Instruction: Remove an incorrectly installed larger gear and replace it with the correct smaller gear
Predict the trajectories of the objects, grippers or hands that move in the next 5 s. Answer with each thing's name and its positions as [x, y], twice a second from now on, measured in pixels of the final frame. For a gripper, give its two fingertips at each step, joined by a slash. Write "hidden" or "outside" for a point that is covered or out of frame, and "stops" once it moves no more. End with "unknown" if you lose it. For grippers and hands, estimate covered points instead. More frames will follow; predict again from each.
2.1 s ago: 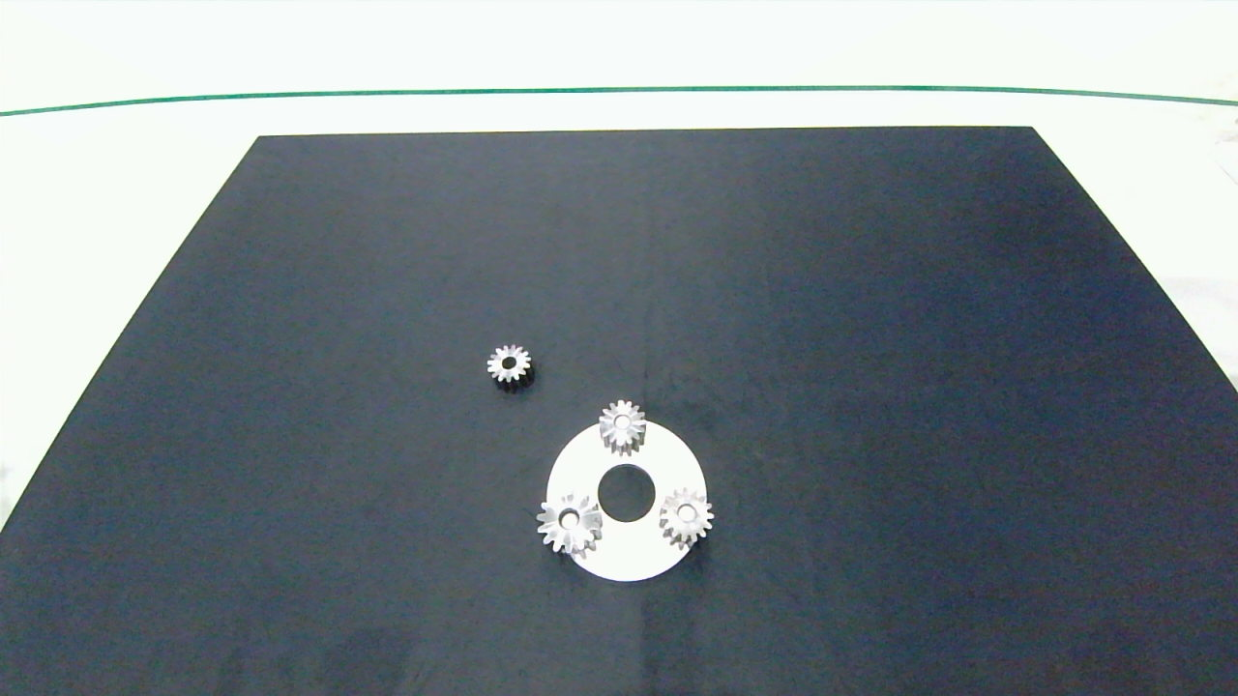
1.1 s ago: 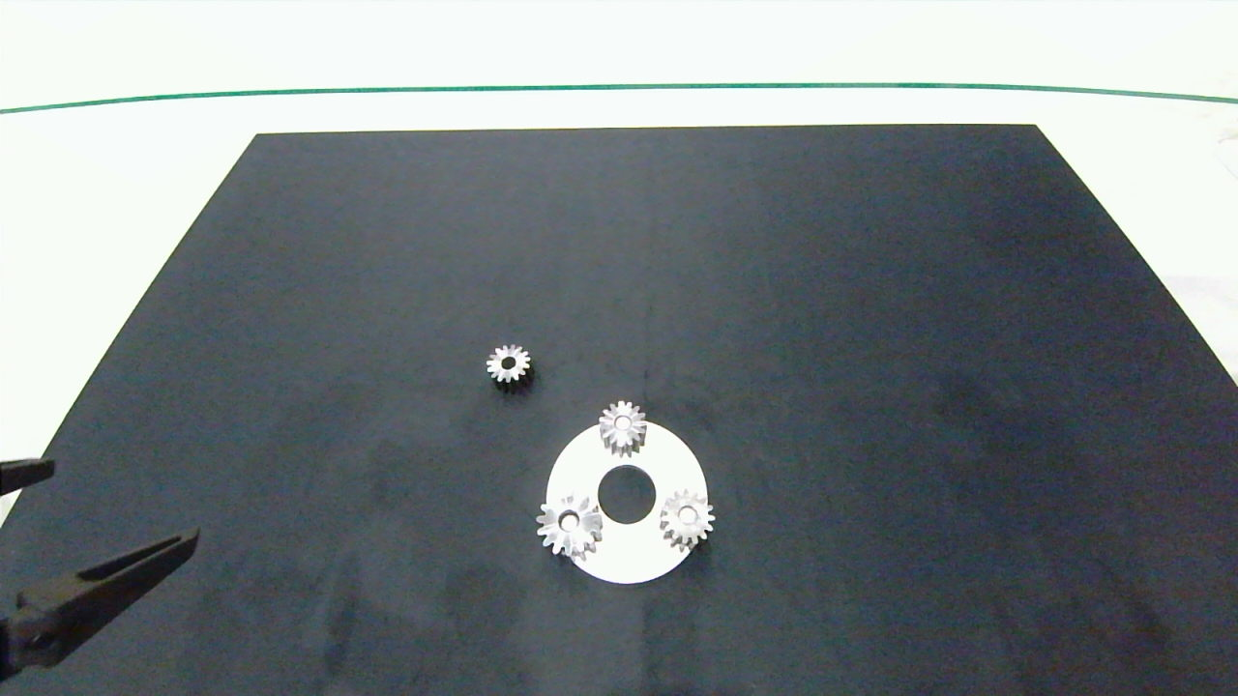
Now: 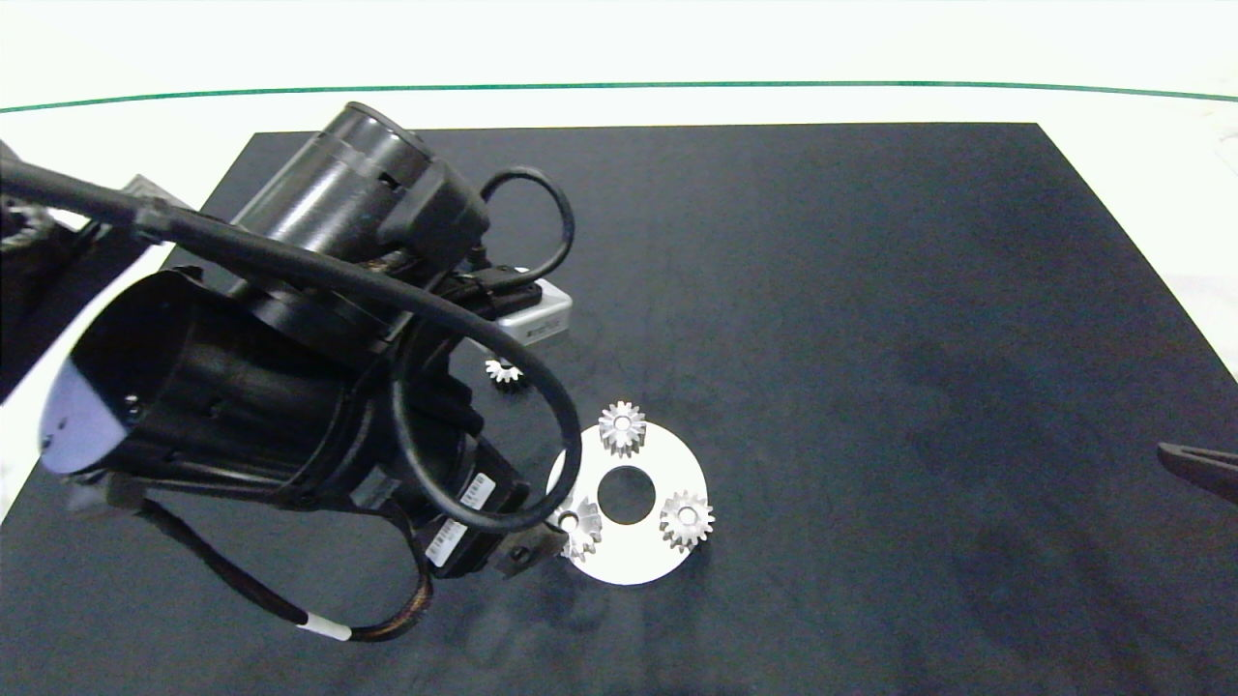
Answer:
robot's left gripper: [464, 432]/[555, 532] [502, 448]/[586, 547] [517, 472]/[600, 569] [544, 480]/[627, 576] [553, 487]/[627, 574] [553, 492]/[613, 563] [550, 494]/[599, 551] [555, 500]/[592, 542] [559, 504]/[585, 533] [540, 487]/[566, 516] [459, 494]/[487, 522]

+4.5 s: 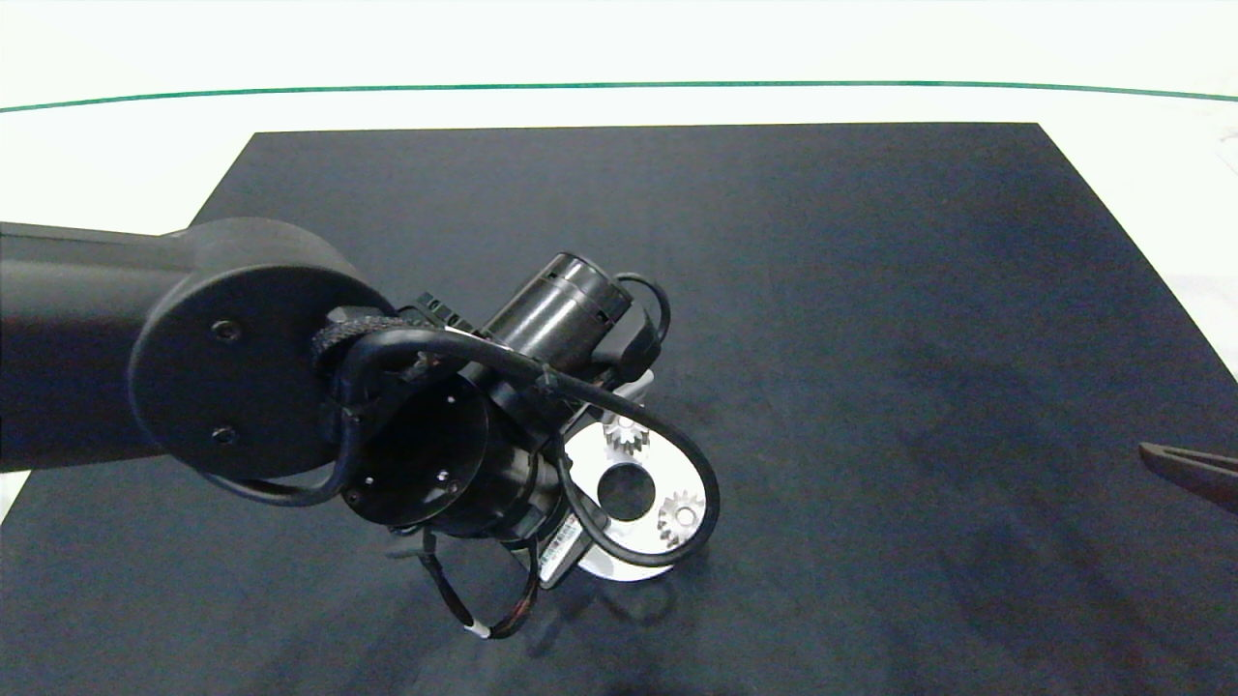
robot's left gripper: [537, 486]/[564, 515] [453, 495]/[481, 523] [428, 494]/[456, 517] [394, 474]/[480, 547] [393, 427]/[482, 496] [376, 317]/[475, 362] [426, 330]/[524, 355] [459, 338]/[557, 357] [467, 343]/[561, 361] [451, 345]/[543, 363] [454, 353]/[541, 370]

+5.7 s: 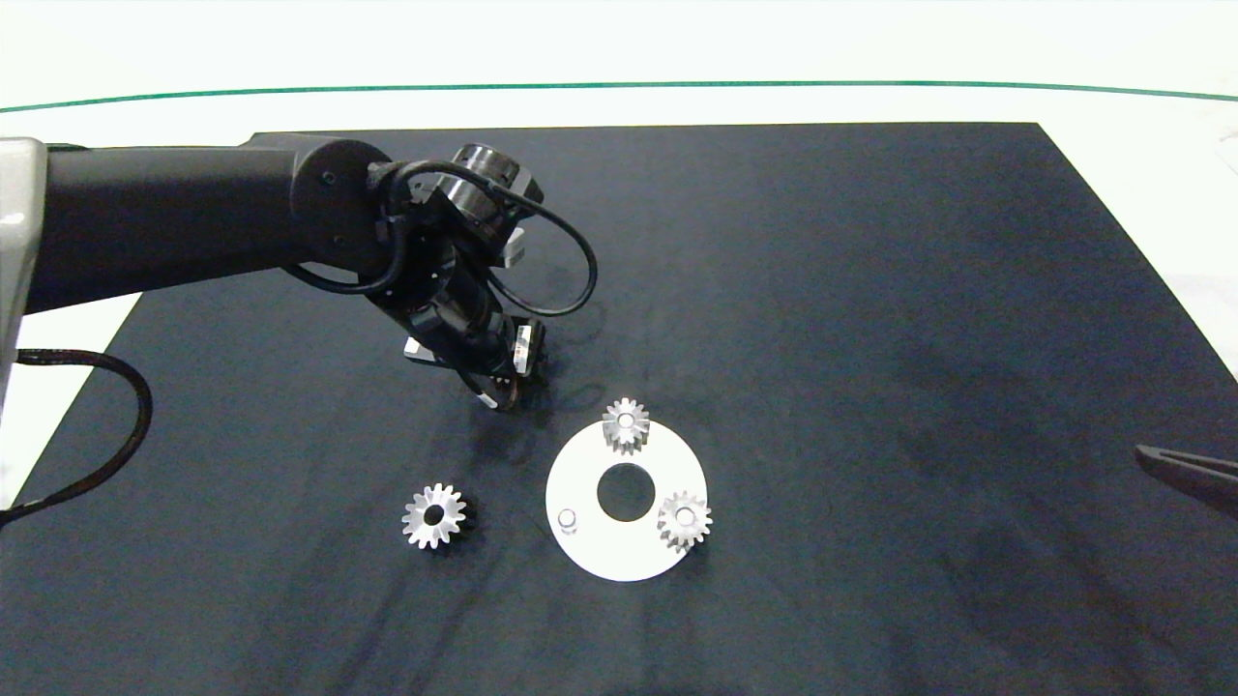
robot's left gripper: [464, 359]/[532, 373] [475, 362]/[528, 373] [483, 362]/[522, 370] [489, 366]/[513, 371] [479, 373]/[502, 377] [468, 435]/[493, 443] [504, 479]/[530, 493] [535, 496]/[560, 510] [542, 504]/[566, 518] [550, 504]/[574, 519] [513, 480]/[619, 542]

